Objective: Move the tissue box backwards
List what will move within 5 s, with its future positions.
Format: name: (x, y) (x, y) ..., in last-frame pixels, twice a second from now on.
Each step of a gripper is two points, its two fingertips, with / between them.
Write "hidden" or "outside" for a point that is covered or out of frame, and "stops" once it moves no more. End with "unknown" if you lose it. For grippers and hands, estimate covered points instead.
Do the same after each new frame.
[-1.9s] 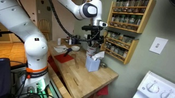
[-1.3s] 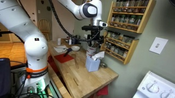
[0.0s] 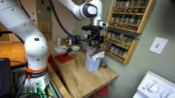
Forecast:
gripper: (100, 48)/(91, 46) (100, 48)/(91, 46) (100, 48)/(91, 46) (100, 48)/(91, 46) (101, 50)/(94, 48) (98, 54)/(94, 51) (97, 54)/(93, 51) (91, 59)/(88, 55) (90, 61)/(88, 56) (93, 63)/(92, 58) (94, 65)/(94, 59)

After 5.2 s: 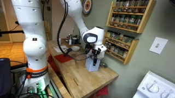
light blue tissue box: (93, 63) (93, 63) (94, 64) (100, 65) (104, 67) (104, 70) (104, 68) (107, 69) (108, 68) stops
gripper: (94, 65)/(94, 60) (95, 65)/(95, 62) (95, 63)/(94, 62) (98, 61)/(98, 61) (104, 64)/(104, 63) (101, 65)/(102, 65) (101, 64)/(102, 64) (104, 64)/(104, 64) (105, 63)/(105, 63) (105, 64)/(107, 63) (103, 63)/(109, 60)

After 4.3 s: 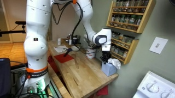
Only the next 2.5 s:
gripper: (105, 64)/(107, 63) (103, 64)/(108, 61) (104, 62)/(109, 58) (104, 61)/(106, 56) (99, 53)/(98, 48) (89, 50)/(85, 45)

